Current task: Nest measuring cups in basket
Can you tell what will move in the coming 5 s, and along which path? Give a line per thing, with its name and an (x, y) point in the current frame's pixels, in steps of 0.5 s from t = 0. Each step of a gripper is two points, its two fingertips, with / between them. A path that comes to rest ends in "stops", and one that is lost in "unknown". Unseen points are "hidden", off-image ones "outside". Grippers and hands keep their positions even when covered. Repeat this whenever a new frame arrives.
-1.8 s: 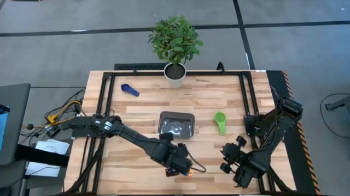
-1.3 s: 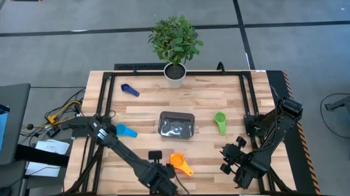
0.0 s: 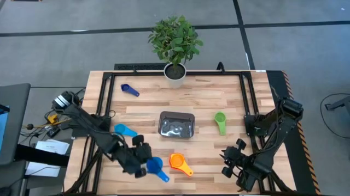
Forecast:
yellow measuring cup: (180, 163) (180, 163) (180, 163) (180, 163) (180, 163) (180, 163) (180, 163) (181, 163) (182, 162) (178, 160) (168, 156)
red measuring cup: (179, 164) (179, 164) (179, 164) (179, 164) (179, 164) (179, 164) (179, 164) (180, 164) (181, 160) (185, 147) (185, 147)
robot's left gripper: (153, 157)/(153, 157) (149, 158)/(149, 158) (149, 158)/(149, 158) (151, 156)/(151, 158) (174, 148)/(174, 153) (181, 152)/(181, 156) (181, 154)/(180, 158) (180, 154)/(180, 154) (182, 153)/(182, 154) (180, 151)/(180, 151) (166, 146)/(166, 146)
robot's right gripper: (219, 154)/(221, 150) (216, 149)/(218, 145) stops

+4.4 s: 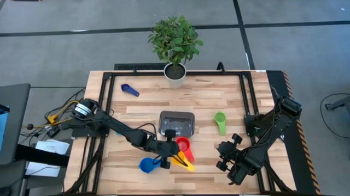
large blue measuring cup: (150, 164) (150, 164) (150, 164) (150, 164) (150, 164) (150, 164) (153, 169) (172, 155) (183, 149) (183, 149) (178, 154)
yellow measuring cup: (180, 161) (170, 157) (160, 152) stops
red measuring cup: (185, 148) (185, 147) (185, 147) (185, 147) (185, 147) (185, 147) (185, 147) (185, 147) (185, 147) (183, 149) (178, 154)
robot's left gripper: (180, 151)/(180, 151) (170, 147)/(170, 147) (159, 144)/(159, 144) (156, 143)/(156, 146) (148, 155)/(148, 159) (147, 156)/(148, 160) (148, 162)/(148, 162) (173, 145)/(173, 145) (184, 140)/(184, 140) (186, 141)/(186, 141) (179, 146)/(179, 146)
robot's right gripper: (216, 148)/(219, 144) (216, 148)/(218, 144) (215, 148)/(217, 144) (215, 148)/(217, 144) (212, 148)/(214, 144) (210, 148)/(212, 144) (211, 149)/(213, 145) (214, 154)/(215, 150) (220, 157)/(222, 153) (221, 155)/(223, 151) (220, 154)/(222, 150)

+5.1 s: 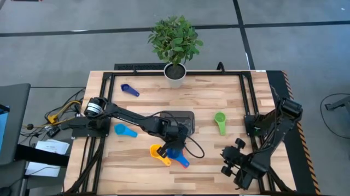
yellow measuring cup: (159, 154) (159, 154) (159, 154) (159, 154) (159, 155) (159, 156) (170, 153) (179, 152) (181, 156) stops
robot's left gripper: (179, 146)/(179, 147) (175, 146)/(173, 149) (157, 145)/(157, 147) (159, 144)/(159, 145) (160, 144)/(159, 145) (159, 146)/(158, 146) (172, 142)/(172, 142) (182, 136)/(182, 136) (184, 147)/(184, 147) (183, 145)/(183, 146) (183, 141)/(182, 144)
robot's right gripper: (220, 153)/(222, 149) (219, 153)/(221, 149) (218, 153)/(220, 149) (218, 153)/(220, 149) (218, 153)/(220, 149) (218, 153)/(220, 149) (223, 146)/(225, 143) (229, 139)/(232, 136) (230, 141)/(233, 137) (228, 136)/(234, 131) (228, 126)/(234, 121)

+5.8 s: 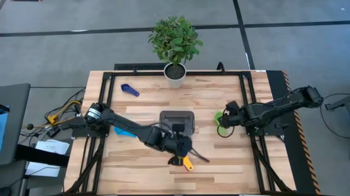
green measuring cup: (220, 122) (220, 123) (220, 123) (216, 134) (198, 148) (189, 152) (184, 154) stops
robot's left gripper: (188, 143)/(188, 146) (176, 140)/(177, 143) (162, 147)/(162, 150) (161, 143)/(162, 147) (159, 142)/(160, 145) (152, 140)/(154, 143) stops
robot's right gripper: (224, 114)/(230, 111) (224, 115)/(228, 113) (221, 118)/(223, 117) (217, 127)/(217, 127) (194, 140)/(195, 140) (182, 149)/(182, 148) (181, 148)/(181, 147) (181, 148)/(182, 147) (182, 149)/(183, 148) (180, 151)/(184, 145) (182, 153)/(186, 145)

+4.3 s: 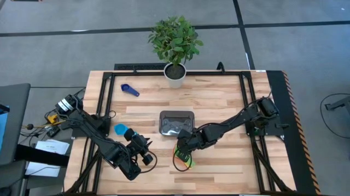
robot's left gripper: (151, 140)/(153, 142) (151, 140)/(153, 142) (150, 140)/(152, 143) (148, 128)/(149, 130) (131, 122)/(132, 125) (123, 124)/(124, 126) (121, 124)/(121, 124) (123, 128)/(123, 128) (129, 127)/(129, 127) (122, 122)/(123, 124) (115, 123)/(117, 126)
robot's right gripper: (181, 149)/(183, 146) (181, 154)/(186, 146) (189, 152)/(193, 142) (202, 143)/(206, 134) (196, 152)/(198, 144) (205, 155)/(205, 149) (206, 156)/(206, 151) (207, 157)/(207, 152) (207, 157)/(207, 152) (209, 160)/(209, 155) (210, 160)/(209, 155)

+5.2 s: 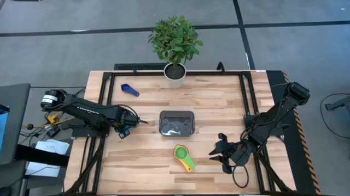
light blue measuring cup: (124, 129) (133, 132) (147, 139) (170, 150) (184, 156) stops
robot's left gripper: (117, 125)/(118, 126) (124, 128)/(124, 129) (139, 132)/(139, 132) (165, 141)/(165, 141) (183, 144)/(183, 144) (184, 148)/(184, 148) (183, 150)/(183, 150) (179, 151)/(178, 153) (176, 175)/(175, 176) (178, 171)/(178, 172) (175, 166)/(175, 167)
robot's right gripper: (210, 160)/(209, 155) (210, 160)/(210, 155) (211, 160)/(211, 155) (217, 161)/(216, 156) (222, 159)/(222, 155) (222, 158)/(222, 154) (222, 158)/(222, 153) (206, 159)/(207, 154) (193, 164)/(193, 160) (189, 166)/(190, 162) (190, 167)/(190, 163)

